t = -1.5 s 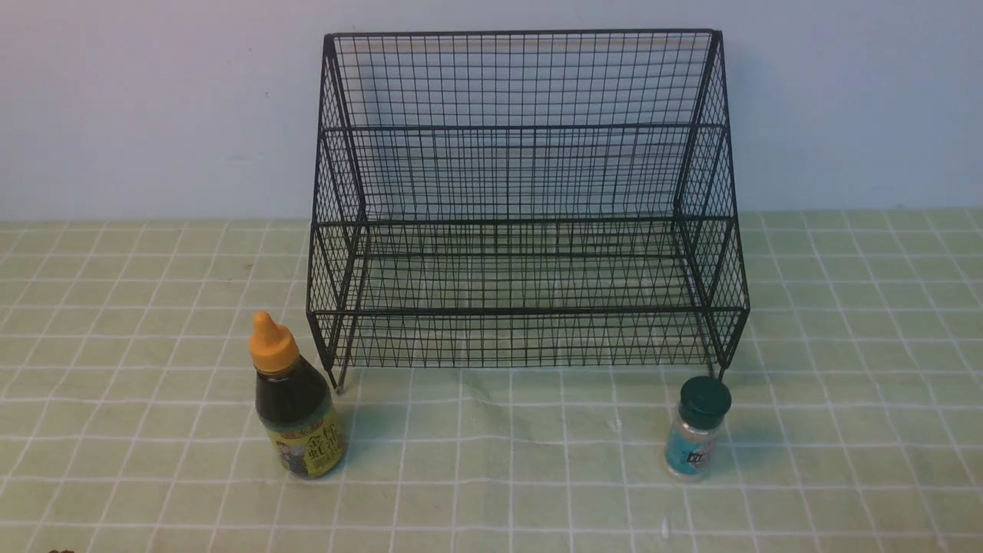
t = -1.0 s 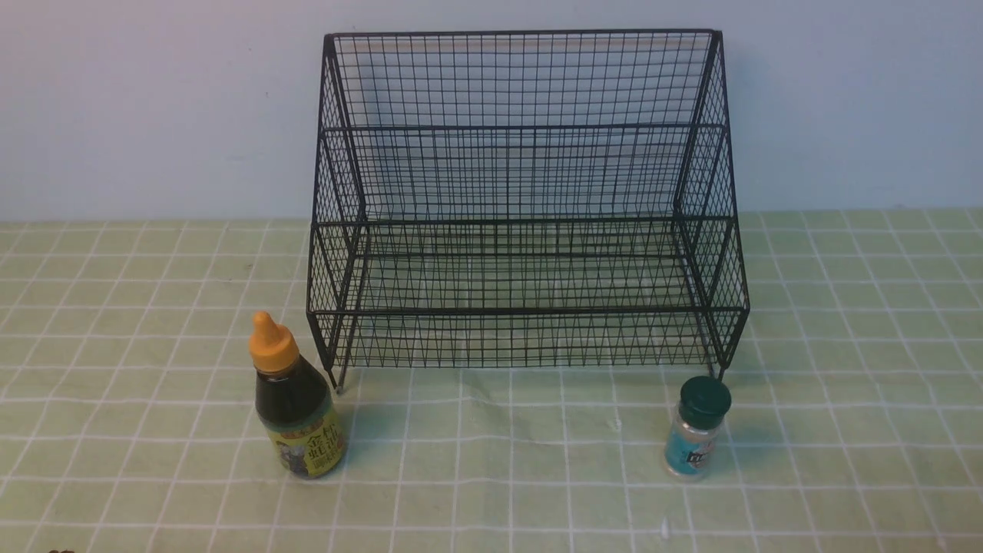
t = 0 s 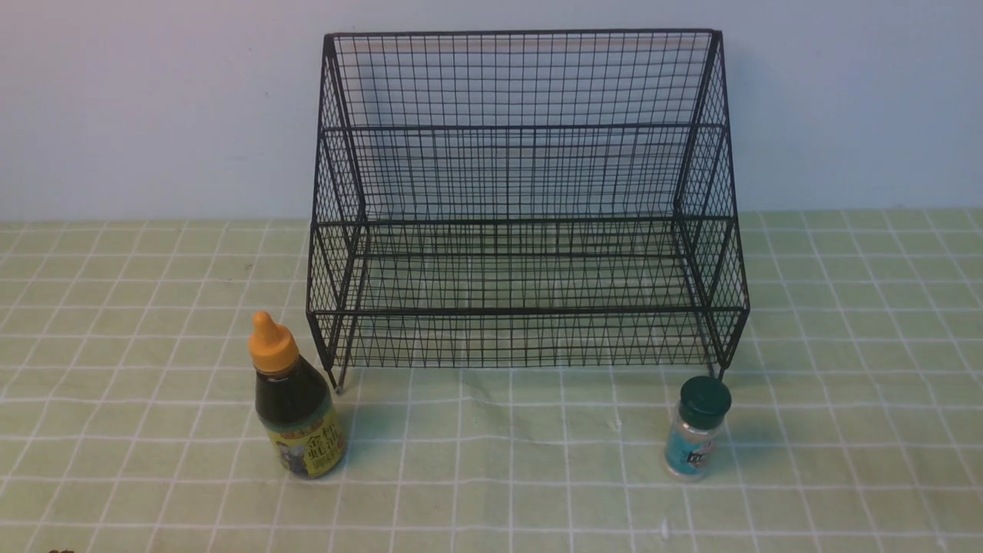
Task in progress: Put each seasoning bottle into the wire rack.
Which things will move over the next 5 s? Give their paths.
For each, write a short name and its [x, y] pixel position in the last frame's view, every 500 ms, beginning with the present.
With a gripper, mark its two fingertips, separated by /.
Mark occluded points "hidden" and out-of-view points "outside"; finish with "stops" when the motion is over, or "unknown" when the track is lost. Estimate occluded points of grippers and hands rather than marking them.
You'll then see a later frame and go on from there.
small shaker bottle with green cap: [697, 427] [697, 427] [697, 427] [697, 427] [697, 427] [696, 427] [716, 436] [695, 293] [670, 267] [654, 299] [653, 301]
robot's right gripper: outside outside outside [960, 381]/[960, 381] [743, 364]/[751, 360] [674, 423]/[730, 395] [687, 417]/[723, 399] [687, 205]/[729, 185] [641, 252]/[678, 235] [625, 287]/[663, 270] [679, 180]/[744, 154]

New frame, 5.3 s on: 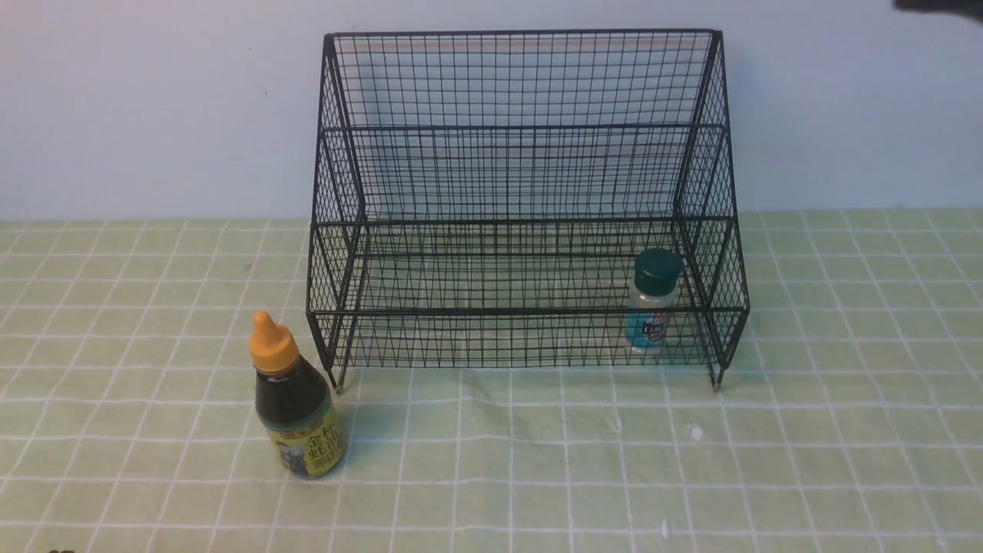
robot's left gripper: outside outside outside outside outside outside outside outside [41, 514]/[41, 514] outside [89, 344]/[89, 344]

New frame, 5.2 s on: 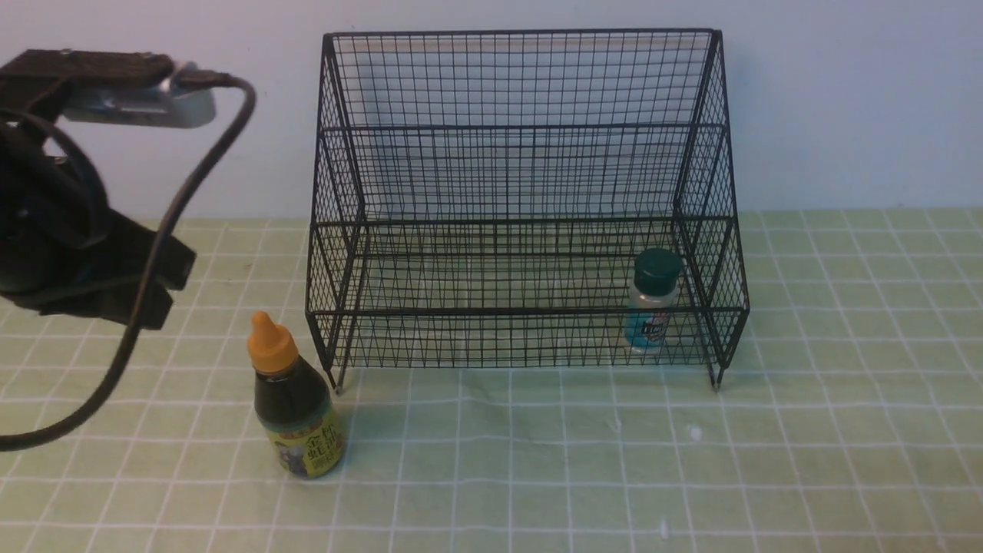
dark sauce bottle with orange cap: [296, 402] [296, 402] [296, 402] [302, 355] [312, 275] [324, 217] [349, 245] [373, 273] [381, 275] stops
robot's left gripper: [158, 313]/[158, 313] [227, 305]/[249, 312] [233, 323]/[309, 345] [233, 362]/[270, 373] [210, 128]/[254, 136] [295, 136]/[334, 141] [331, 161]/[365, 167] [360, 220]/[392, 228] [344, 211]/[389, 227] outside outside

